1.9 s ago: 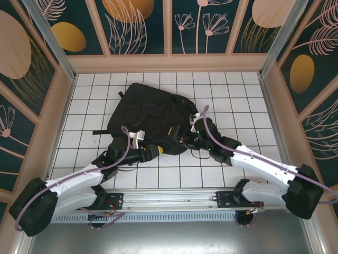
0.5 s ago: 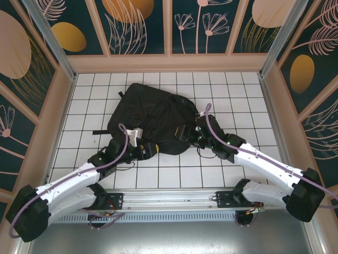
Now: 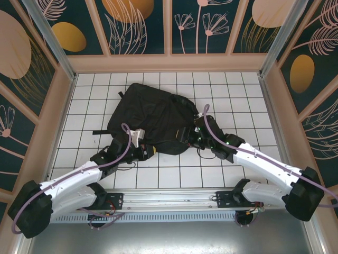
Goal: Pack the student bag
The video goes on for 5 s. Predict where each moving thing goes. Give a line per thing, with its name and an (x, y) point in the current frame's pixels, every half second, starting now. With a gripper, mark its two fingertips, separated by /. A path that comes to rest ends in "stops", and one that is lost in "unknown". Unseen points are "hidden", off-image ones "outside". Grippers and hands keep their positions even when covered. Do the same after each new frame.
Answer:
robot's left gripper: (155, 150)/(155, 150) (156, 149)/(157, 149) (160, 146)/(167, 147) (151, 142)/(159, 143) (124, 129)/(138, 126) (116, 132)/(131, 126) (117, 138)/(132, 129) (129, 145)/(136, 134) (135, 141)/(138, 135) (135, 138)/(136, 136) (132, 137)/(132, 137)
robot's right gripper: (178, 135)/(185, 137) (175, 131)/(183, 133) (179, 131)/(186, 135) (175, 137)/(182, 140) (154, 138)/(166, 138) (152, 143)/(163, 141) (157, 143)/(158, 143) stops

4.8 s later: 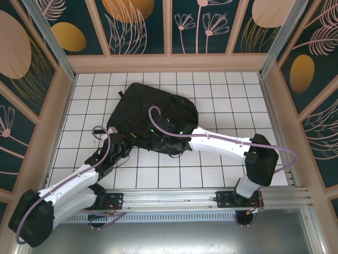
black backpack: (153, 120) (151, 120) (150, 120) (150, 118) (157, 121) (159, 120) stops
robot's left gripper: (133, 137)/(134, 137) (130, 138)/(131, 138) (127, 138)/(127, 138) (125, 134)/(129, 130) (127, 126)/(137, 120) (123, 118)/(131, 112) (136, 137)/(140, 131) (137, 139)/(140, 134) (136, 144)/(139, 139) (138, 143)/(141, 138) (140, 140)/(143, 136)
robot's right gripper: (156, 143)/(156, 143) (162, 142)/(163, 142) (175, 141)/(176, 141) (179, 141)/(180, 141) (150, 149)/(150, 149) (149, 138)/(149, 138) (148, 140)/(148, 140) (148, 140)/(148, 140) (148, 140)/(148, 140) (147, 142)/(147, 142) (146, 143)/(146, 143)

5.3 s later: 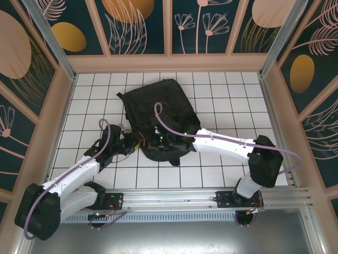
robot's left gripper: (140, 142)/(143, 137) (138, 135)/(138, 135) (138, 135)/(138, 135) (139, 136)/(139, 136) (134, 129)/(138, 127) (152, 136)/(154, 135) (151, 135)/(156, 135) (143, 149)/(147, 146) (149, 146)/(151, 143) (150, 148)/(153, 142) (151, 144)/(151, 144)
robot's right gripper: (146, 144)/(146, 144) (146, 147)/(146, 147) (154, 146)/(154, 146) (158, 146)/(159, 146) (164, 157)/(164, 157) (168, 156)/(168, 156) (163, 145)/(163, 145) (161, 143)/(161, 143) (158, 149)/(158, 149) (156, 152)/(156, 152) (158, 152)/(158, 152)

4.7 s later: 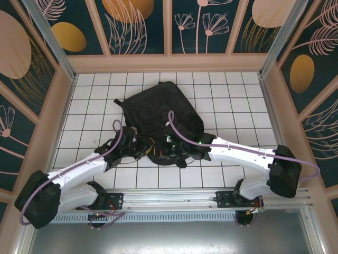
black backpack: (163, 123) (162, 122) (161, 122) (160, 123) (158, 124) (156, 125) (157, 125) (157, 126) stops
robot's left gripper: (152, 146)/(154, 144) (148, 144)/(148, 143) (147, 142)/(147, 142) (144, 145)/(145, 145) (141, 144)/(142, 144) (136, 145)/(136, 145) (138, 144)/(138, 144) (140, 145)/(141, 145) (139, 146)/(139, 146) (140, 149)/(140, 149) (137, 147)/(138, 147)
robot's right gripper: (155, 152)/(156, 152) (161, 151)/(161, 151) (164, 150)/(164, 150) (164, 153)/(164, 153) (156, 149)/(157, 150) (141, 149)/(142, 149) (152, 155)/(153, 155) (154, 155)/(154, 155) (152, 157)/(152, 157) (147, 155)/(148, 155) (153, 157)/(154, 157)

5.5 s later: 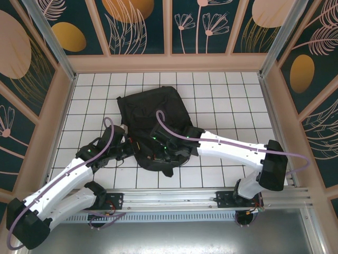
black backpack: (156, 128) (156, 128) (154, 129) (153, 130) (152, 130) (152, 130) (152, 130) (152, 130) (152, 129) (157, 119) (158, 116)
robot's left gripper: (136, 147)/(137, 147) (137, 146)/(139, 145) (131, 150)/(138, 146) (128, 154)/(134, 150) (128, 158)/(135, 152) (136, 154)/(137, 154) (132, 152)/(132, 151) (129, 152)/(129, 152) (129, 151)/(129, 151) (129, 135)/(135, 134) (117, 122)/(123, 118)
robot's right gripper: (157, 159)/(157, 159) (157, 156)/(158, 156) (140, 155)/(140, 155) (138, 155)/(138, 155) (137, 155)/(138, 155) (138, 156)/(139, 156) (148, 159)/(149, 159) (156, 160)/(156, 160) (160, 158)/(160, 158) (142, 154)/(143, 154) (143, 135)/(144, 135)

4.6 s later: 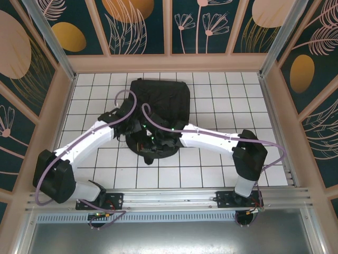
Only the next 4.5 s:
black backpack: (158, 117) (158, 116) (157, 115) (157, 115) (155, 116) (153, 116) (152, 116) (150, 118) (145, 120) (139, 120)
robot's left gripper: (130, 127)/(136, 125) (120, 130)/(126, 125) (129, 140)/(133, 135) (132, 138)/(132, 138) (125, 137)/(126, 137) (119, 140)/(120, 139) (118, 140)/(118, 140) (111, 139)/(121, 132) (117, 155)/(124, 144) (121, 163)/(127, 152)
robot's right gripper: (140, 149)/(141, 149) (143, 136)/(143, 136) (141, 139)/(141, 139) (140, 142)/(141, 142) (146, 147)/(146, 147) (158, 144)/(158, 145) (177, 138)/(177, 138) (167, 142)/(167, 142) (146, 148)/(146, 148) (132, 149)/(132, 149)

